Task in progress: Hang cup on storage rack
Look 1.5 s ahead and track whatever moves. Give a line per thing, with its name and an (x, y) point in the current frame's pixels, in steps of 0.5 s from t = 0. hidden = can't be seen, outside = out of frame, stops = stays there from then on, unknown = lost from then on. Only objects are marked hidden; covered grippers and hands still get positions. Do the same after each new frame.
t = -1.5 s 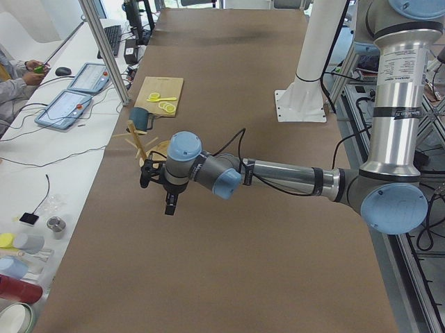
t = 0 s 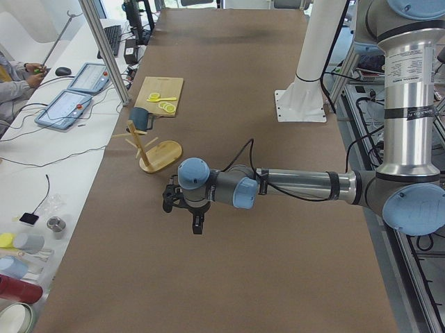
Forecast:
metal reacher stick with green handle: (57, 42) (52, 38) (47, 35) (38, 36)

